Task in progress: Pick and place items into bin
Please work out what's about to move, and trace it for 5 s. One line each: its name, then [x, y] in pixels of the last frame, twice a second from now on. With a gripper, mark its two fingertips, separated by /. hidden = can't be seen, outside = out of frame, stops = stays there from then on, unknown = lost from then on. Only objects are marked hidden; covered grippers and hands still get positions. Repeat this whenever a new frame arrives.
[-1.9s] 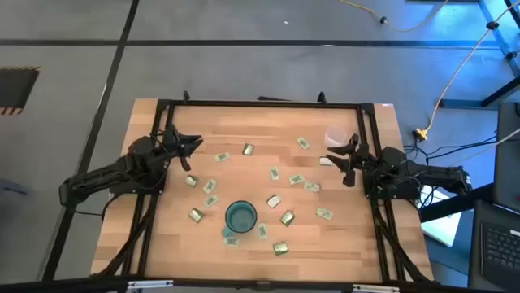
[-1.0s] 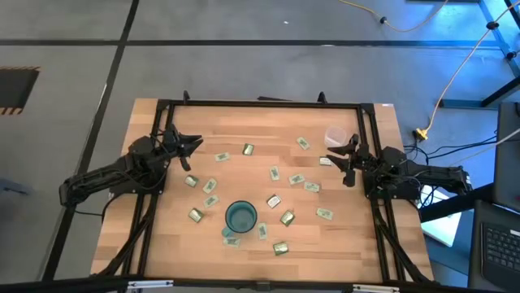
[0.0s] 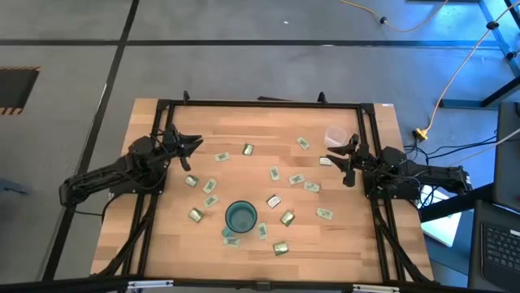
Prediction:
robot's right gripper: [326, 156]/[328, 149] [326, 156]/[328, 149] [326, 156]/[328, 149] [325, 156]/[327, 150] [328, 158]/[332, 154] [330, 165]/[334, 161] [326, 166]/[331, 162] [328, 164]/[329, 164] [329, 146]/[329, 145] [338, 137]/[339, 136] [337, 140]/[338, 139]

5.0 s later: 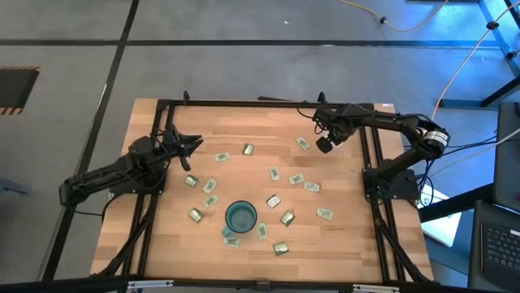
robot's right gripper: [337, 140]/[338, 139] [337, 140]/[338, 139] [328, 134]/[332, 131] [309, 143]/[312, 140] [307, 150]/[310, 146] [307, 148]/[307, 148] [313, 146]/[314, 146] [336, 139]/[336, 139] [337, 142]/[338, 141] [340, 140]/[342, 138] [321, 159]/[322, 156]

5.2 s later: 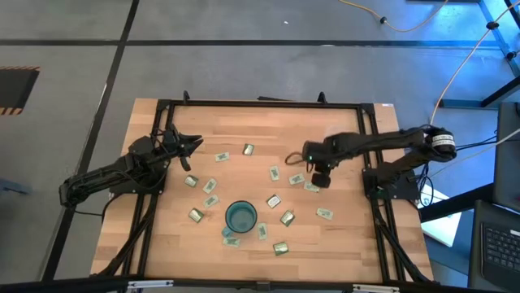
green-wrapped candy: [312, 186] hidden hidden hidden hidden hidden hidden hidden hidden [331, 139] [331, 139]
robot's right gripper: [319, 171]/[320, 168] [315, 193]/[316, 187] [318, 192]/[319, 186] [318, 192]/[319, 187] [317, 184]/[317, 184] [337, 141]/[337, 141] [339, 139]/[340, 139] [335, 141]/[337, 139] [324, 158]/[326, 154] [329, 200]/[330, 194] [329, 215]/[330, 209]

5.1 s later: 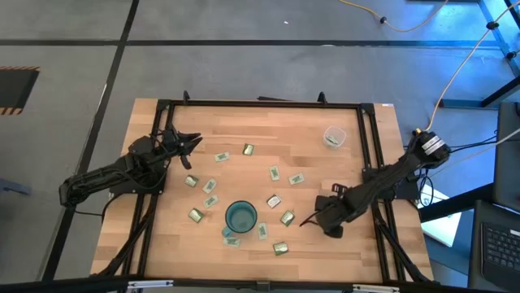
robot's right gripper: [329, 216]/[330, 210] [330, 216]/[331, 213] [324, 192]/[324, 192] [339, 143]/[339, 143] [337, 138]/[338, 138] [337, 140]/[339, 138] [321, 145]/[324, 140] [303, 170]/[303, 164] [302, 179]/[301, 174] [303, 174]/[303, 174] [339, 140]/[339, 140]

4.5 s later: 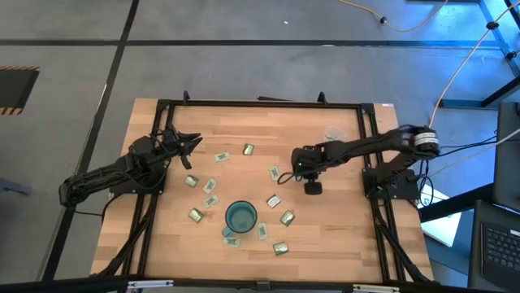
green-wrapped candy: [297, 179] hidden hidden hidden hidden hidden [332, 138] [332, 138] [332, 138] hidden hidden
robot's right gripper: [303, 174]/[303, 174] [339, 140]/[339, 140] [341, 138]/[342, 138] [339, 140]/[339, 139] [337, 137]/[341, 132] [295, 158]/[296, 152] [278, 176]/[278, 170] [278, 180]/[278, 176] [282, 177]/[282, 177] [321, 147]/[321, 147] [335, 139]/[335, 139]

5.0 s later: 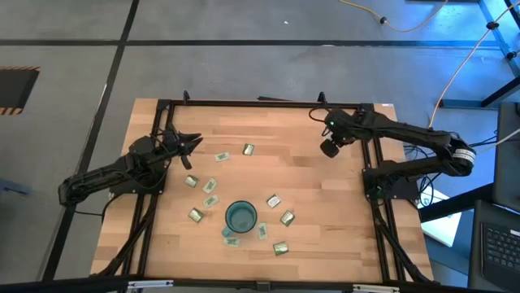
robot's right gripper: [335, 139]/[335, 139] [335, 140]/[335, 140] [331, 137]/[334, 133] [300, 172]/[300, 167] [290, 215]/[288, 210] [291, 217]/[290, 213] [293, 213]/[293, 213] [326, 154]/[326, 154] [341, 138]/[341, 138] stops

